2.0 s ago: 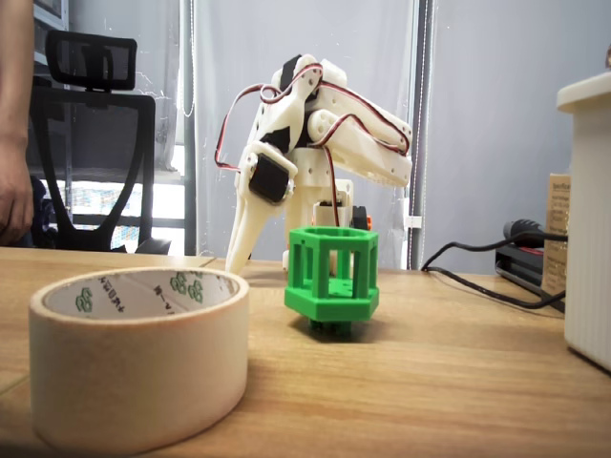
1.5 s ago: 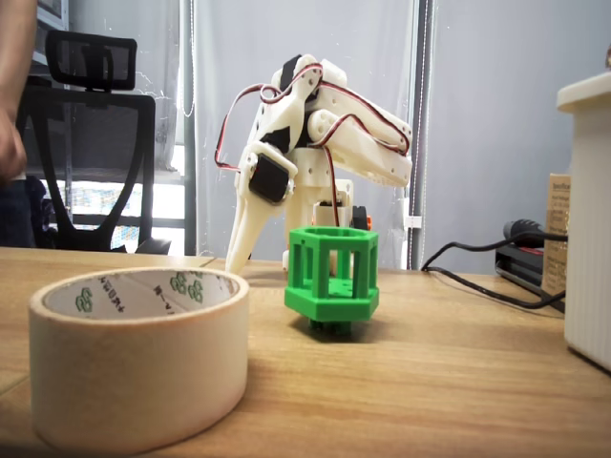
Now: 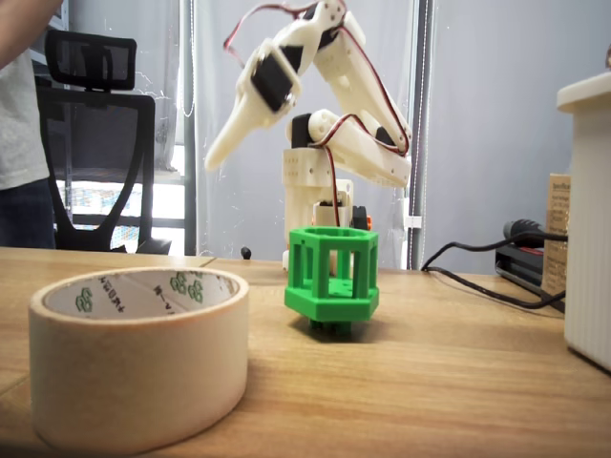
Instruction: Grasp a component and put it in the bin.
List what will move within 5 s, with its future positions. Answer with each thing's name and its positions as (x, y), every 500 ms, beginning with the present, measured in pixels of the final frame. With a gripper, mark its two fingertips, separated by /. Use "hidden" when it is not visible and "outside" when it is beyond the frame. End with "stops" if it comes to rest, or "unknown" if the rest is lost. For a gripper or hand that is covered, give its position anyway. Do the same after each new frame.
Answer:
green hexagonal plastic component: (331, 280) (331, 280) (331, 280) (331, 280) (331, 280) (331, 280) (330, 277) (317, 275) (269, 220) (221, 166) (173, 112)
white robot gripper: (207, 168)/(211, 170) (229, 154)/(241, 153) (250, 139)/(271, 136) (278, 182)/(317, 186) (290, 219)/(329, 224) (288, 250)/(326, 256) (269, 281)/(315, 287) (270, 281)/(296, 284) (220, 223)/(245, 228) (169, 165)/(195, 171) (118, 107)/(144, 114)

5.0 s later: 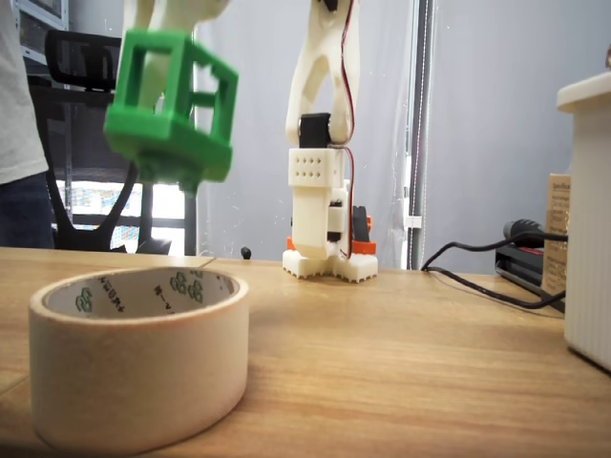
green hexagonal plastic component: (173, 112) (170, 134) (168, 157) (175, 181) (184, 201) (141, 212) (117, 225) (125, 242) (141, 281) (143, 285) (144, 289)
white robot gripper: (118, 107)/(144, 114) (107, 131)/(135, 138) (95, 155)/(126, 161) (99, 181)/(131, 187) (110, 203)/(142, 206) (94, 203)/(113, 208) (86, 198)/(106, 207) (96, 198)/(130, 210) (161, 213)/(205, 219) (204, 184)/(249, 186) (247, 156)/(292, 153)

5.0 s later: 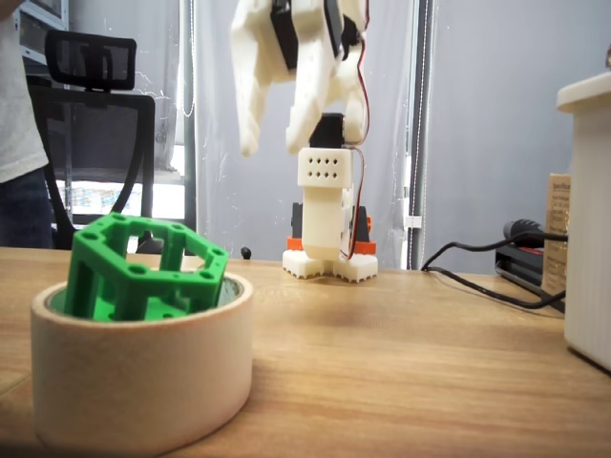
white robot gripper: (247, 156)/(292, 153) (192, 157)/(204, 159) (173, 214)/(179, 217) (168, 227)/(174, 230) (177, 238)/(184, 240) (195, 252)/(202, 254) (214, 265)/(220, 268) (225, 274)/(231, 276) stops

